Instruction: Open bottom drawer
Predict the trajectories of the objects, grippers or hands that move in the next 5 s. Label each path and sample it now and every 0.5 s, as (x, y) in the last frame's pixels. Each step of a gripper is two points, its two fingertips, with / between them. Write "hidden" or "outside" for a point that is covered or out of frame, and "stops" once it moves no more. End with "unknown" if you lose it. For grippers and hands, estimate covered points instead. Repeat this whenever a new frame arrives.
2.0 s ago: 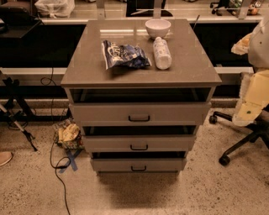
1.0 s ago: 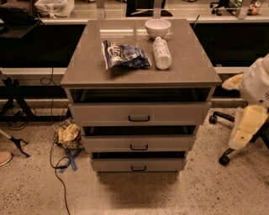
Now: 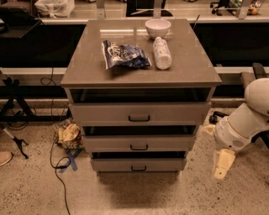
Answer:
robot gripper with yellow fingers: (202, 129)/(218, 178) (202, 141)/(216, 186) (201, 153)/(213, 194) (201, 160)/(211, 199) (191, 163)/(204, 200) (181, 167)/(197, 202) (179, 169)/(196, 204) (177, 171)/(195, 208) (168, 172)/(187, 209) (167, 171)/(184, 207) (164, 168)/(177, 203)

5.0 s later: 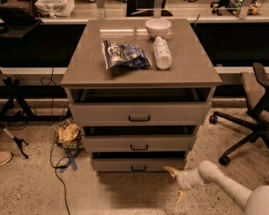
grey drawer with black handle: (139, 161) (139, 161) (139, 161) (139, 161) (139, 161) (139, 161) (139, 161) (139, 164) (138, 168) stops
robot gripper with yellow fingers: (164, 168)/(177, 203) (163, 164)/(170, 199) (162, 161)/(166, 196) (160, 157)/(162, 191) (158, 154)/(159, 187) (153, 153)/(155, 182) (150, 157)/(151, 174) (150, 162)/(150, 173) (150, 168)/(151, 177) (151, 167)/(152, 180) (151, 166)/(152, 182)

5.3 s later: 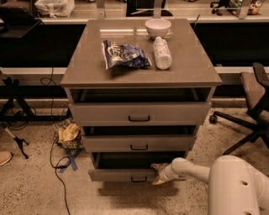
robot gripper with yellow fingers: (151, 165)/(153, 184) (152, 162)/(155, 187) (154, 159)/(156, 190) (155, 156)/(158, 191) (158, 157)/(161, 191) (159, 163)/(160, 186) (161, 168)/(161, 180) (162, 172)/(162, 183) (164, 176)/(163, 186) stops

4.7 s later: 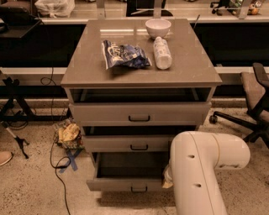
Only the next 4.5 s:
grey drawer with black handle: (138, 172) (138, 171) (138, 171) (138, 171) (138, 172) (138, 176) (139, 181) stops
robot gripper with yellow fingers: (164, 176)/(163, 186) (164, 173)/(164, 190) (165, 165)/(166, 201) (166, 169)/(168, 203) (166, 176)/(167, 199) (167, 184)/(167, 197) (169, 193)/(169, 205) (169, 193)/(169, 205) (169, 193)/(169, 205) (169, 189)/(170, 208)

